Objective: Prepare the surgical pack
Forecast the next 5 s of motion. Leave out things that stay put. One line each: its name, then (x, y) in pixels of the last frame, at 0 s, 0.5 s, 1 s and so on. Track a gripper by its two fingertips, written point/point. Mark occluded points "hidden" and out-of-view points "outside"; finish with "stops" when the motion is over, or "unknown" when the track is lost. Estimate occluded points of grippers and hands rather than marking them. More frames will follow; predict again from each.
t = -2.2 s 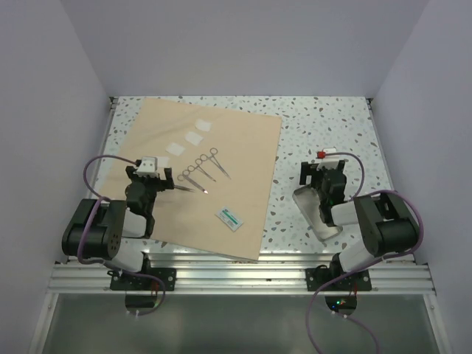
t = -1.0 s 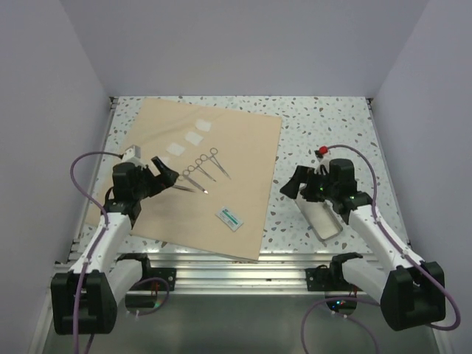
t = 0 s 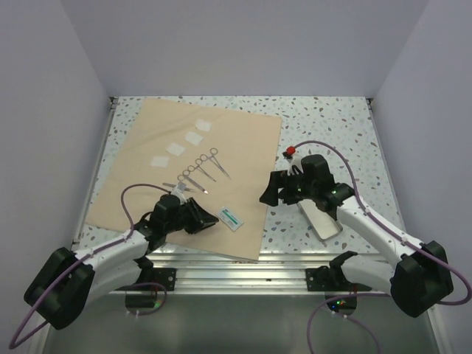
white and green suture packet: (229, 218) (229, 218) (229, 218) (229, 218) (229, 218) (230, 218) (230, 215) (235, 212) (238, 219) (239, 222) (265, 206)
robot's left gripper: (214, 221)/(217, 219) (217, 222)/(221, 217) (220, 218)/(224, 214) (222, 216)/(226, 212) (219, 219)/(225, 214) (222, 217)/(223, 215) (223, 210)/(223, 210) (228, 208)/(228, 208) (231, 215)/(231, 215) (232, 216)/(232, 216) (211, 200)/(228, 199)
robot's right gripper: (260, 199)/(277, 195) (261, 201)/(278, 198) (262, 203)/(278, 200) (262, 203)/(278, 199) (262, 203)/(278, 199) (261, 204)/(278, 200) (257, 210)/(272, 206) (243, 217)/(251, 209) (239, 219)/(243, 210) (237, 217)/(238, 217) (251, 203)/(251, 203)

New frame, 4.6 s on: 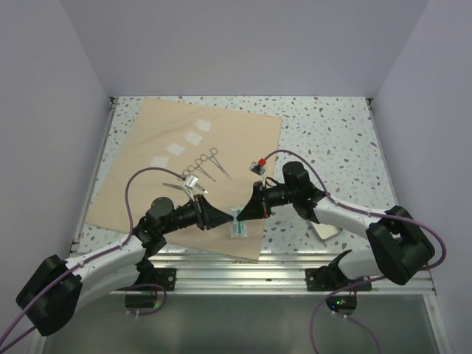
white and green suture packet: (239, 222) (273, 202) (309, 190) (310, 201) (306, 206) stops
robot's left gripper: (230, 216)/(233, 217) (206, 196)/(225, 195) (201, 211)/(220, 212) (205, 200)/(225, 202) (207, 202)/(227, 205) (208, 199)/(229, 202) (196, 185)/(219, 183) (165, 163)/(176, 157) (149, 151)/(156, 145) (146, 154)/(156, 150) (150, 160)/(158, 158)
robot's right gripper: (238, 218)/(238, 218) (261, 194)/(261, 194) (318, 190)/(319, 190) (308, 199)/(308, 199) (302, 206)/(302, 206) (300, 204)/(303, 202) (293, 194)/(314, 188) (274, 191)/(298, 187) (268, 200)/(290, 195) (267, 204)/(288, 199) (267, 206)/(287, 200)

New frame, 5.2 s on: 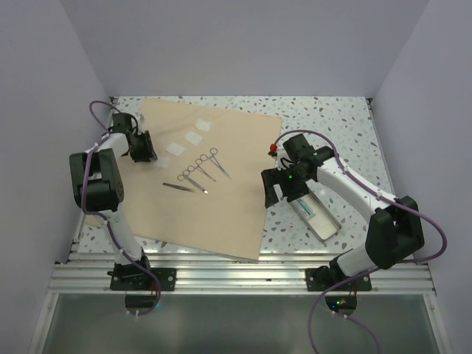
white gauze square: (160, 161) (160, 161) (160, 161) (169, 155) (181, 146) (180, 146) (179, 147) (178, 148) stops
robot's left gripper: (150, 160)/(157, 158) (152, 160)/(156, 159) (154, 160)/(154, 160) (160, 145)/(160, 145) (175, 140)/(175, 140) (175, 139)/(175, 139) (173, 137)/(173, 137) (173, 141)/(173, 141) (174, 144)/(174, 144) stops

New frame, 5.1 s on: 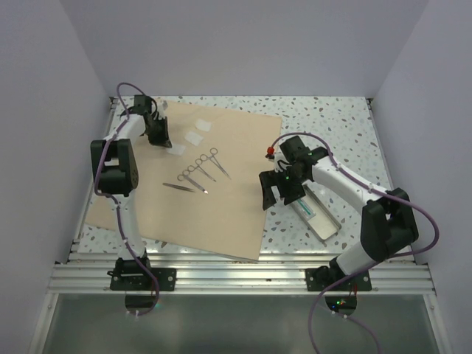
white gauze square: (176, 149) (176, 149) (176, 149) (176, 149) (175, 148) (174, 145) (194, 168) (207, 198) (211, 205) (212, 206) (235, 206)
white gauze square: (176, 149) (176, 149) (176, 149) (176, 149) (175, 149) (174, 146) (194, 169) (207, 198) (211, 206) (212, 207) (235, 207)
robot's left gripper: (171, 146)/(171, 146) (170, 145)/(172, 145) (166, 146)/(174, 145) (169, 147)/(174, 146) (173, 147)/(173, 147) (170, 141)/(170, 141) (190, 160)/(190, 160) (203, 194)/(203, 194) (206, 199)/(206, 199) (206, 201)/(206, 201) (183, 183)/(201, 186)
robot's right gripper: (264, 208)/(284, 203) (264, 208)/(284, 203) (264, 208)/(283, 204) (264, 209)/(283, 204) (264, 209)/(283, 204) (263, 206)/(281, 203) (245, 199)/(261, 193) (228, 203)/(235, 191) (213, 206)/(218, 195) (210, 211)/(213, 206) (228, 211)/(228, 211)

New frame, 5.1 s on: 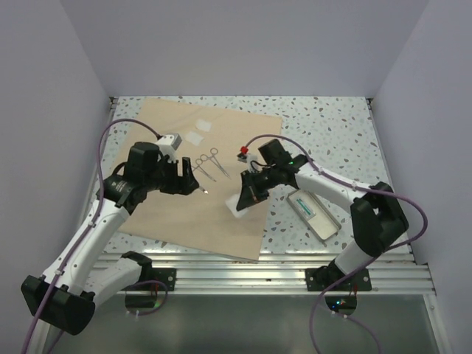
white gauze square: (237, 206) (301, 194) (304, 198) stops
white gauze square: (237, 206) (301, 195) (304, 198) stops
robot's left gripper: (179, 182)/(198, 184) (180, 190)/(198, 191) (184, 189)/(201, 191) (185, 190)/(202, 191) (185, 190)/(202, 191) (186, 190)/(203, 192) (187, 192)/(203, 193) (187, 190)/(204, 191) (178, 154)/(194, 146) (178, 138)/(187, 131) (180, 131)/(188, 125)
robot's right gripper: (238, 208)/(238, 208) (300, 196)/(301, 196) (302, 199)/(302, 199) (302, 197)/(302, 197) (301, 196)/(301, 197) (301, 197)/(301, 198) (303, 194)/(307, 203) (308, 194)/(315, 203) (275, 175)/(288, 177) (270, 182)/(282, 184) (269, 182)/(280, 183)

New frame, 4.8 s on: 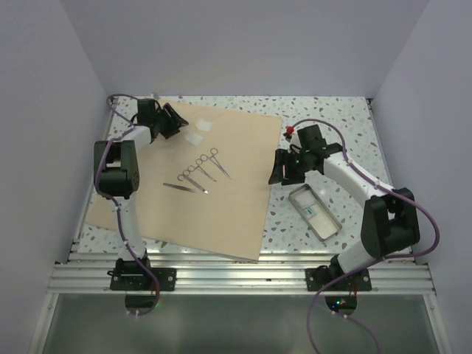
white gauze square: (193, 138) (194, 138) (195, 139) (194, 139) (194, 139) (195, 137) (196, 135) (202, 119) (207, 125) stops
robot's left gripper: (180, 130)/(187, 123) (184, 137)/(191, 132) (189, 138)/(193, 135) (185, 138)/(192, 134) (185, 138)/(190, 135) (187, 138)/(188, 137) (190, 130)/(190, 130) (197, 115)/(197, 115) (204, 120)/(204, 120) (199, 119)/(199, 119) (200, 127)/(200, 127)

